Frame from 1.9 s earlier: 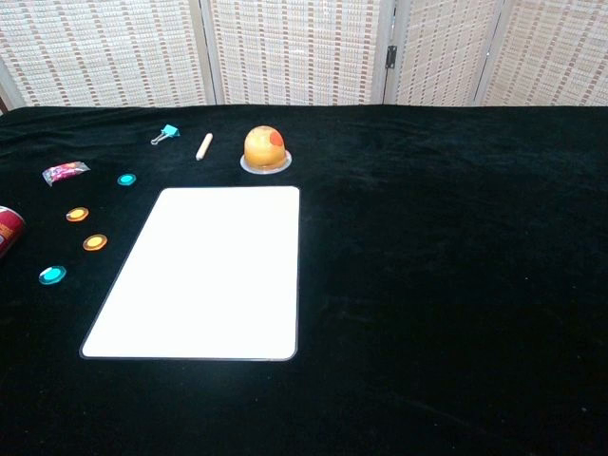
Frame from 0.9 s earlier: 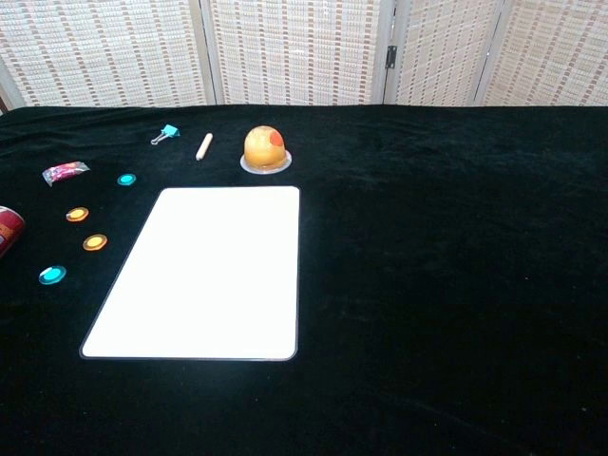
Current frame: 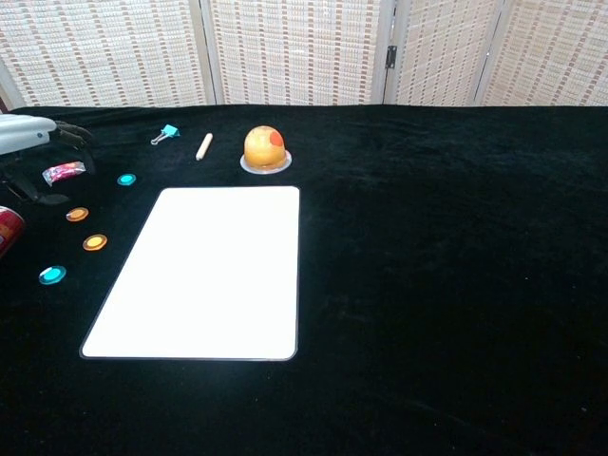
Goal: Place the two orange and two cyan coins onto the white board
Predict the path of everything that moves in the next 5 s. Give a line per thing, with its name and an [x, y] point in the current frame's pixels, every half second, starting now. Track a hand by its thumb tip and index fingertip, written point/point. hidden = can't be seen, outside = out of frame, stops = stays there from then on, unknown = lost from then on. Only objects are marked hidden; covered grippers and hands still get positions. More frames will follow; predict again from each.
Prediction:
orange coin: [77, 215] [77, 215] [77, 215] [78, 214] [88, 204] [143, 202] [175, 218] [180, 221] stops
silver and black robot hand: [67, 199]/[93, 173] [75, 217]/[95, 197] [71, 222]/[86, 206] [73, 222]/[87, 207] [83, 212]/[98, 197] [139, 211]/[154, 197] [160, 228]/[188, 200] [124, 240]/[147, 218] [99, 249]/[119, 231] [91, 252]/[109, 235] [94, 250]/[111, 234]

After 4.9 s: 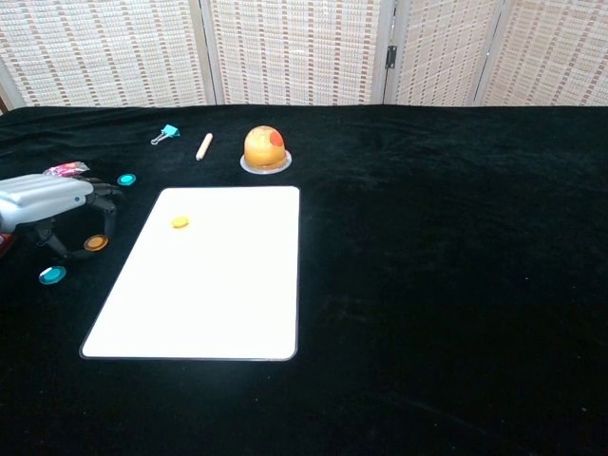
orange coin: [96, 242] [109, 227] [172, 208] [209, 210] [224, 219] stops
cyan coin: [126, 180] [126, 180] hidden hidden hidden [126, 180] [126, 180] [126, 180] [123, 181] [120, 182] [112, 188]
silver and black robot hand: [91, 253]/[108, 237] [107, 237]/[123, 224] [169, 218]/[184, 206] [207, 220]/[220, 208] [222, 222]/[244, 205] [183, 184]/[199, 168] [139, 175]/[152, 162] [124, 181]/[137, 169] [121, 188]/[134, 175] [115, 190]/[129, 177] [106, 194]/[121, 183]

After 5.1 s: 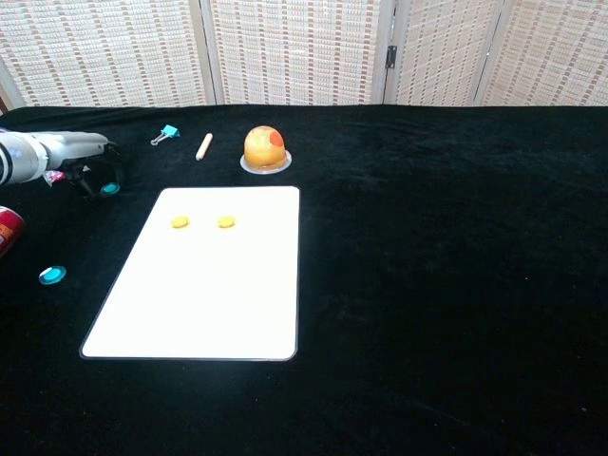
cyan coin: [110, 189] [110, 189] [110, 189] [111, 190] [118, 182] [135, 197] [152, 232] [160, 261] [167, 278] stops
silver and black robot hand: [104, 195]/[120, 184] [102, 194]/[112, 185] [105, 195]/[116, 186] [105, 197]/[119, 186] [113, 188]/[127, 179] [128, 206]/[147, 195] [143, 243]/[166, 230] [150, 272]/[175, 259] [150, 276]/[190, 250] [81, 261]/[112, 241] [40, 277]/[71, 257]

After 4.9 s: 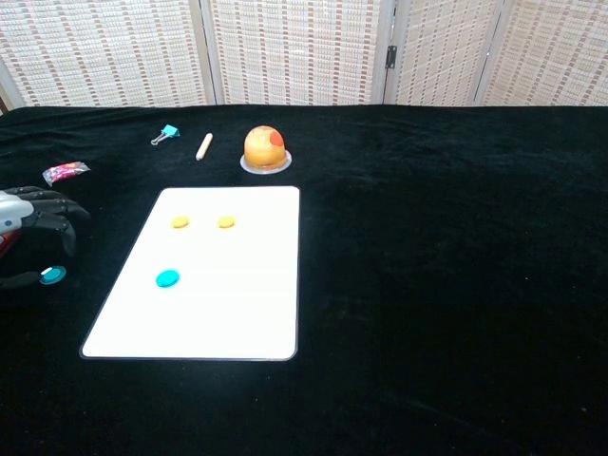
cyan coin: [52, 275] [52, 275] [53, 274] [53, 274] [55, 271] [115, 251] [179, 253] [210, 267] [215, 276] [215, 282] [215, 282]
silver and black robot hand: [40, 276]/[71, 256] [42, 281]/[71, 261] [44, 285]/[70, 266] [45, 285]/[68, 268] [47, 282]/[69, 266] [107, 263]/[130, 247] [171, 265]/[195, 250] [202, 278]/[226, 265] [204, 271]/[237, 246] [166, 232]/[208, 189] [34, 136]/[65, 88]

